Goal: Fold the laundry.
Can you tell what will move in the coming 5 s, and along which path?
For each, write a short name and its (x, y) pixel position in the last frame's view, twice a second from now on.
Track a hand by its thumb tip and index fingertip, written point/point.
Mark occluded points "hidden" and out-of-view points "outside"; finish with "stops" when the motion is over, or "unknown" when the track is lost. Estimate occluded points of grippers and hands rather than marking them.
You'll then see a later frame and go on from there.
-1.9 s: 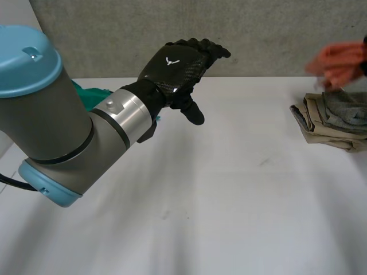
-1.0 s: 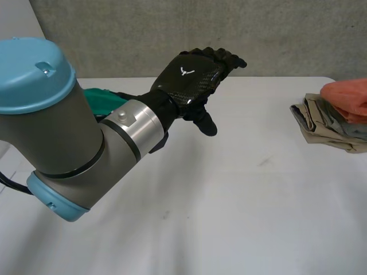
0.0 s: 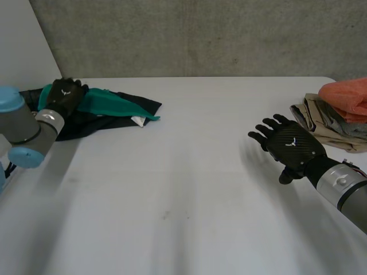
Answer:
green towel: (93, 102) (93, 102) (94, 104) (96, 103) (118, 120) (171, 160) (202, 185) (204, 186) (220, 177) (237, 163) (231, 158)
left robot hand: (80, 107)/(87, 88) (80, 112)/(84, 96) (78, 106)/(84, 93) (81, 100)/(87, 83) (93, 106)/(99, 82) (118, 130)/(126, 94) (121, 152)/(129, 107) (124, 164)/(135, 118) (139, 165)/(155, 122) (144, 162)/(160, 126) (149, 155)/(163, 126)
right robot hand: (283, 181)/(250, 134) (283, 184)/(250, 137) (282, 185)/(250, 138) (283, 182)/(251, 136) (278, 184)/(246, 137) (264, 192)/(232, 143) (222, 201)/(188, 154) (217, 216)/(187, 178) (270, 207)/(247, 175) (300, 171)/(279, 144) (290, 159)/(271, 135)

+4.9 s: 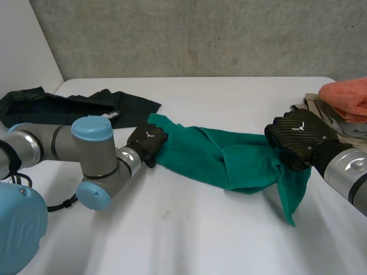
green towel: (232, 160) (227, 147) (232, 158) (231, 158) (209, 132) (205, 142) (200, 152) (195, 162) stops
left robot hand: (152, 166)/(166, 138) (136, 113)/(152, 76) (151, 164)/(165, 135) (147, 152)/(160, 126) (110, 118)/(119, 92) (119, 154)/(130, 124) (125, 176)/(136, 143) (119, 150)/(123, 117) (117, 154)/(124, 127) (116, 155)/(122, 131) (114, 155)/(119, 131)
right robot hand: (290, 165)/(270, 141) (293, 134)/(276, 111) (285, 152)/(270, 132) (285, 154)/(271, 135) (343, 116)/(327, 99) (319, 132)/(305, 113) (301, 147)/(288, 126) (306, 158)/(291, 136) stops

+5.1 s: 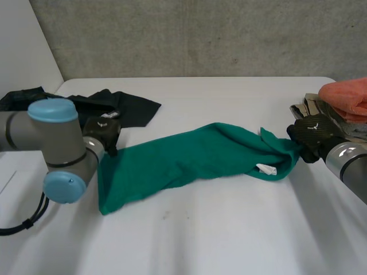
green towel: (195, 162) (196, 161) (196, 160) (196, 160) (200, 161) (231, 152) (205, 160) stops
left robot hand: (114, 155)/(119, 131) (116, 160)/(121, 135) (116, 157)/(121, 131) (122, 179)/(130, 148) (126, 190)/(132, 164) (115, 113)/(122, 90) (122, 126)/(128, 84) (110, 185)/(124, 150) (115, 173)/(128, 146) (118, 148)/(123, 112) (124, 165)/(134, 130)
right robot hand: (307, 160)/(291, 137) (308, 159)/(293, 136) (310, 158)/(294, 135) (310, 159)/(294, 136) (312, 160)/(296, 137) (360, 101)/(345, 80) (298, 120)/(294, 72) (310, 201)/(278, 162) (302, 186)/(282, 158) (319, 152)/(301, 123) (300, 180)/(282, 152)

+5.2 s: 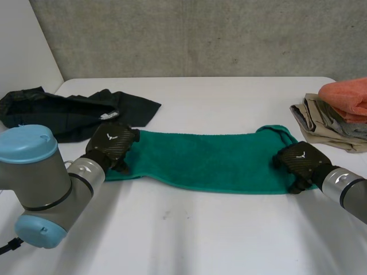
green towel: (205, 160) (205, 159) (205, 159) (205, 158) (205, 158) (198, 152) (193, 144) (219, 147) (228, 94) (228, 86) (224, 133)
left robot hand: (127, 172)/(138, 137) (130, 174)/(142, 140) (143, 183)/(157, 150) (142, 173)/(154, 151) (133, 168)/(143, 146) (126, 135)/(133, 114) (120, 96)/(125, 76) (113, 109)/(119, 89) (107, 92)/(114, 68) (104, 100)/(111, 75) (102, 131)/(110, 110)
right robot hand: (293, 191)/(275, 164) (298, 172)/(281, 151) (299, 174)/(286, 155) (298, 186)/(286, 167) (298, 190)/(283, 163) (275, 176)/(263, 150) (256, 151)/(250, 131) (322, 123)/(307, 107) (318, 100)/(304, 79) (303, 116)/(294, 90) (299, 164)/(293, 141)

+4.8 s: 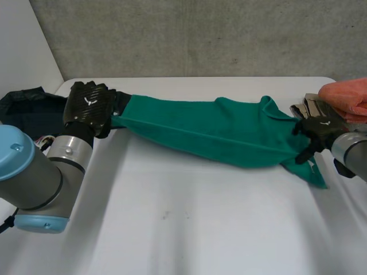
green towel: (225, 132) (224, 135) (223, 160) (213, 96) (203, 88) (210, 177) (211, 169) (215, 166) (222, 169) (181, 168) (188, 172)
left robot hand: (104, 135)/(112, 112) (99, 126)/(107, 107) (95, 140)/(106, 117) (87, 67)/(94, 43) (81, 115)/(91, 87) (73, 219)/(97, 184) (100, 178)/(114, 135) (116, 151)/(124, 101) (114, 146)/(122, 89) (105, 139)/(108, 77) (132, 146)/(139, 86)
right robot hand: (298, 161)/(295, 132) (300, 167)/(291, 154) (333, 160)/(313, 143) (333, 71)/(322, 45) (320, 112)/(306, 86) (344, 201)/(313, 175) (320, 185)/(296, 150) (305, 165)/(285, 128) (301, 140)/(281, 110) (162, 192)/(128, 168) (231, 182)/(208, 158)

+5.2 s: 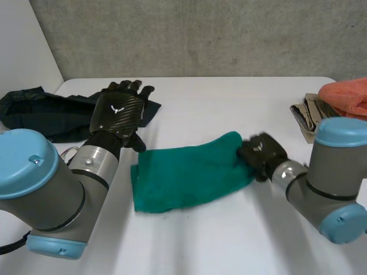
orange towel: (350, 100) (350, 100) (350, 100) (350, 100) (350, 100) (350, 100) (350, 100) (350, 105) (349, 111) stops
green towel: (192, 174) (164, 183) (163, 182) (161, 179) (160, 175) (159, 171) (264, 74) (337, 48) (352, 95) stops
left robot hand: (142, 149)/(152, 89) (106, 132)/(106, 69) (138, 195)/(140, 144) (152, 191)/(163, 137) (163, 169)/(183, 110) (173, 147)/(204, 84) (172, 139)/(201, 72) (171, 137)/(201, 70) (176, 142)/(208, 74) (153, 133)/(182, 72) (77, 113)/(93, 81)
right robot hand: (258, 178)/(239, 154) (167, 187)/(134, 138) (188, 199)/(166, 154) (186, 201)/(166, 161) (178, 201)/(158, 166) (170, 200)/(150, 171) (286, 89)/(273, 66) (356, 22)/(348, 3) outside outside (279, 188)/(244, 142)

